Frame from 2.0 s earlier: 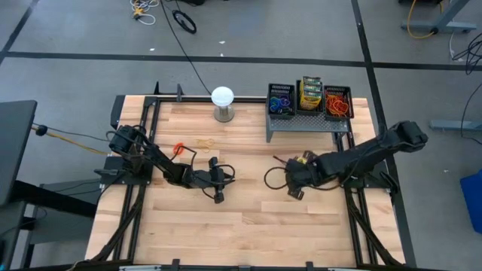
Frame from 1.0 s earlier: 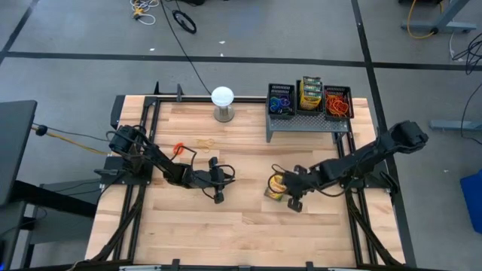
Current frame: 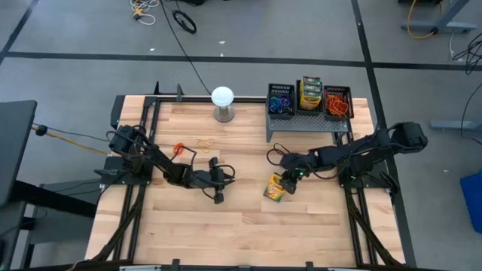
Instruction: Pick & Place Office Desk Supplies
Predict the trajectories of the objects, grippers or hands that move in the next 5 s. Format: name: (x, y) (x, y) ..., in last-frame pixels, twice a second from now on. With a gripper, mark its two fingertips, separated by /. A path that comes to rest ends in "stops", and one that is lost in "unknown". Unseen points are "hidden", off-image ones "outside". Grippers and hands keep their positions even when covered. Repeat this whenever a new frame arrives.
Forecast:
robot's left gripper: (235, 178)/(235, 181) (235, 178)/(235, 181) (235, 178)/(235, 181) (235, 178)/(236, 181) (238, 181)/(239, 185) (243, 182)/(243, 187) stops
robot's right gripper: (280, 181)/(282, 176) (280, 181)/(280, 181) (280, 175)/(280, 175) (280, 176)/(280, 176) (275, 188)/(275, 188) (273, 195)/(274, 194) (269, 204)/(270, 194) (265, 200)/(267, 185) (271, 196)/(272, 181) (271, 191)/(271, 187) (283, 177)/(283, 173)

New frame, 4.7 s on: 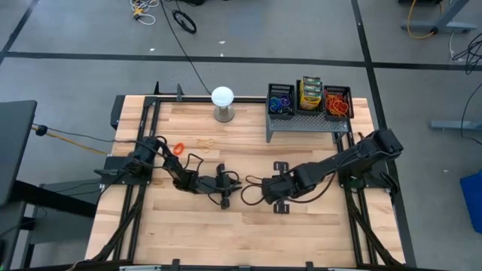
yellow crayon box: hidden (300, 130) (306, 105) (308, 102) hidden (310, 103) stops
robot's left gripper: (242, 183)/(242, 187) (242, 181)/(243, 186) (243, 180)/(244, 185) (243, 180)/(244, 185) (243, 180)/(244, 185) (243, 181)/(244, 186) (246, 182)/(247, 186) (232, 173)/(232, 174) (195, 160)/(197, 163) (183, 148)/(188, 153) (179, 150)/(183, 153)
robot's right gripper: (272, 191)/(272, 187) (293, 149)/(293, 144) (315, 104)/(316, 99) (314, 101)/(315, 96) (310, 104)/(310, 99) (313, 99)/(315, 89) (301, 104)/(301, 104) (284, 138)/(285, 138) (283, 149)/(283, 149) stops

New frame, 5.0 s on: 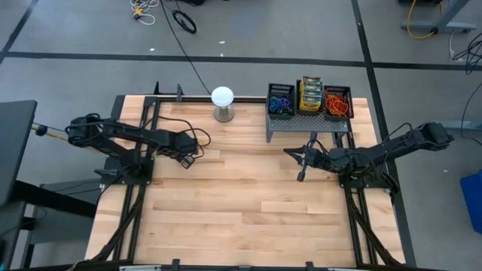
orange coiled ring: hidden hidden (236, 167) (242, 169) (246, 170) (249, 167) (261, 146) (280, 108) (277, 99) (279, 103) (280, 104)
robot's left gripper: (179, 150)/(183, 153) (183, 153)/(183, 154) (225, 168)/(225, 169) (239, 172)/(239, 173) (244, 174)/(244, 174) (244, 171)/(243, 173) (233, 156)/(233, 164) (227, 152)/(227, 155) (227, 153)/(227, 155) (225, 151)/(226, 154) (221, 151)/(222, 154)
robot's right gripper: (283, 150)/(284, 150) (283, 150)/(284, 150) (275, 168)/(275, 164) (257, 178)/(258, 168) (249, 176)/(249, 169) (250, 171)/(250, 170) (265, 149)/(265, 148) (285, 110)/(285, 109) (280, 99)/(281, 97) (283, 103)/(289, 94) (286, 111)/(290, 105)

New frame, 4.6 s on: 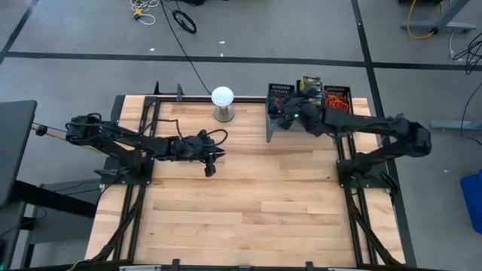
tan rubber band: hidden hidden hidden (205, 145) (216, 148) (236, 157) (254, 164) (262, 167) (263, 169) (280, 154) (300, 135)
robot's left gripper: (225, 151)/(225, 154) (218, 151)/(219, 154) (197, 140)/(203, 145) (197, 142)/(200, 145) (214, 144)/(214, 144) (238, 156)/(238, 156) (254, 162)/(254, 163) (263, 166)/(263, 166) (263, 167)/(263, 168) (262, 163)/(262, 167) (259, 161)/(259, 164)
robot's right gripper: (284, 102)/(291, 93) (285, 122)/(287, 119) (281, 168)/(281, 168) (282, 172)/(282, 171) (283, 172)/(283, 172) (285, 174)/(286, 173) (278, 181)/(279, 173) (268, 177)/(270, 167) (263, 172)/(263, 172) (264, 171)/(264, 171) (271, 160)/(271, 160)

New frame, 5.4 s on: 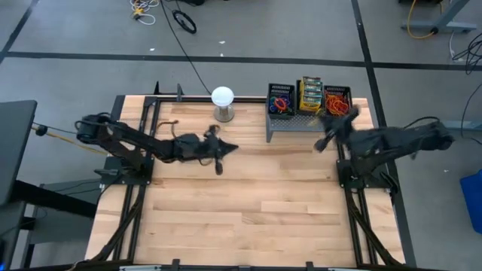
tan rubber band: (316, 120) hidden hidden hidden hidden (338, 105) stops
robot's left gripper: (240, 149)/(240, 149) (220, 127)/(220, 128) (206, 123)/(206, 123) (201, 124)/(201, 124) (199, 120)/(199, 120) (197, 125)/(197, 125) (195, 130)/(195, 130) (192, 133)/(192, 133) (189, 140)/(189, 140) stops
robot's right gripper: (313, 117)/(313, 117) (341, 92)/(341, 92) (344, 88)/(344, 88) (342, 92)/(349, 90) (337, 94)/(345, 93) (316, 112)/(316, 112) (300, 140)/(300, 140) (308, 138)/(308, 138) (307, 133)/(307, 133) stops

